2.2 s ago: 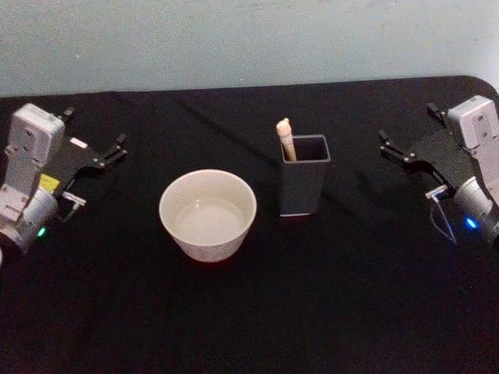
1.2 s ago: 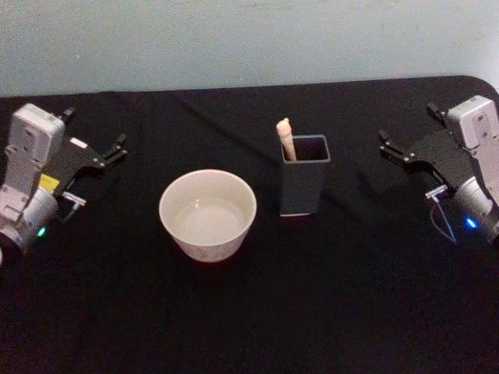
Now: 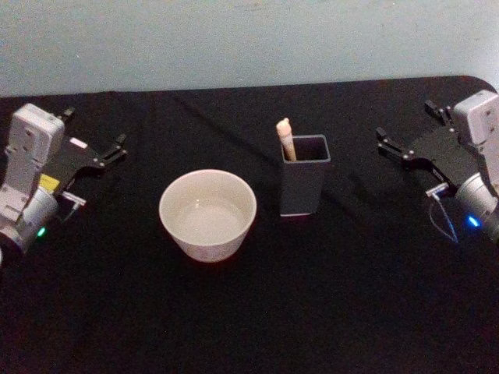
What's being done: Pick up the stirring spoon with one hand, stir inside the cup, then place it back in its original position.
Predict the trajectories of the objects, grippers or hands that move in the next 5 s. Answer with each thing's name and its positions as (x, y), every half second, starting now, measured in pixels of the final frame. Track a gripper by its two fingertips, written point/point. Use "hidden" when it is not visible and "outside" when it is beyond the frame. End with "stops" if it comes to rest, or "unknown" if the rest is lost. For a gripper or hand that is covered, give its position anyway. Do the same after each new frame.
metal spoon with cream handle: (292, 160) (292, 160) (292, 160) (292, 160) (292, 160) (292, 160) (292, 160) (292, 160) (293, 159) (295, 151) (300, 114)
robot's right gripper: (382, 129)/(428, 104) (360, 115)/(406, 90) (302, 143)/(343, 113) (271, 148)/(310, 117) (260, 143)/(299, 114) (256, 138)/(295, 111) (256, 138)/(295, 111) (262, 133)/(288, 115) (272, 128)/(281, 121) (275, 123)/(284, 116) (285, 71)/(295, 65)

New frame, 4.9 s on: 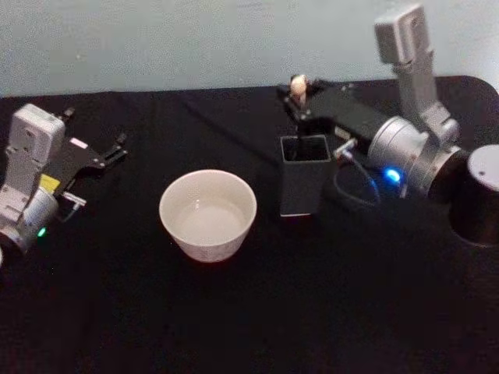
metal spoon with cream handle: (300, 122) (299, 82) (250, 93) (216, 143) (208, 164) (208, 169) (212, 175) (225, 184) (222, 178) (219, 171) (223, 172)
robot's right gripper: (283, 86)/(293, 80) (287, 33)/(298, 27) (236, 47)/(246, 40) (196, 107)/(206, 100) (184, 131)/(193, 124) (182, 139)/(191, 132) (199, 136)/(208, 129) (211, 154)/(219, 146) (185, 169)/(194, 161) (186, 142)/(195, 135) (212, 133)/(221, 126)

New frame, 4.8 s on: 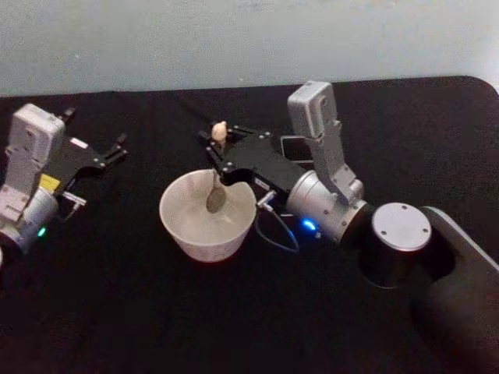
metal spoon with cream handle: (217, 168) (233, 179) (233, 202) (207, 213) (203, 191) (218, 183) (224, 194) (209, 200) (209, 181) (219, 154) (232, 124)
robot's right gripper: (203, 131)/(212, 124) (221, 144)/(230, 136) (220, 169)/(229, 161) (194, 181)/(202, 172) (183, 156)/(192, 148) (202, 148)/(211, 140) (210, 162)/(219, 154) (187, 173)/(195, 164) (188, 147)/(197, 139) (200, 133)/(209, 125) (215, 86)/(225, 78)

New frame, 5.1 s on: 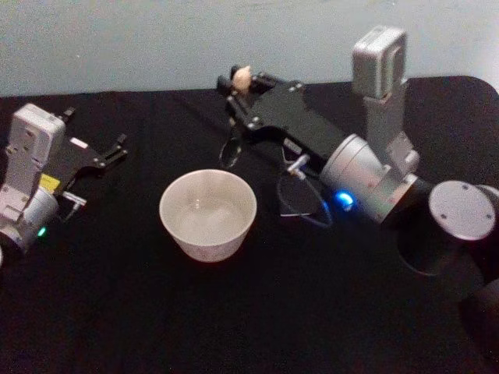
metal spoon with cream handle: (235, 118) (268, 112) (301, 106) (305, 127) (302, 145) (300, 152) (297, 154) (291, 157) stops
robot's right gripper: (222, 77)/(233, 69) (284, 42)/(296, 35) (299, 58)/(310, 52) (295, 89)/(305, 84) (292, 111)/(302, 107) (291, 120)/(301, 115) (288, 119)/(303, 112) (277, 123)/(312, 107) (273, 119)/(317, 98) (319, 53)/(369, 40) (346, 115)/(392, 104)

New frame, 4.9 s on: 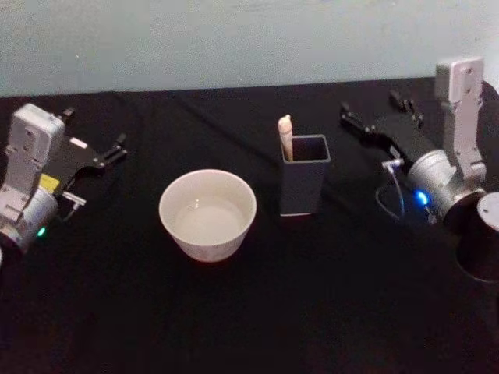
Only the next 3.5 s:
robot's right gripper: (346, 104)/(392, 93) (344, 133)/(388, 122) stops

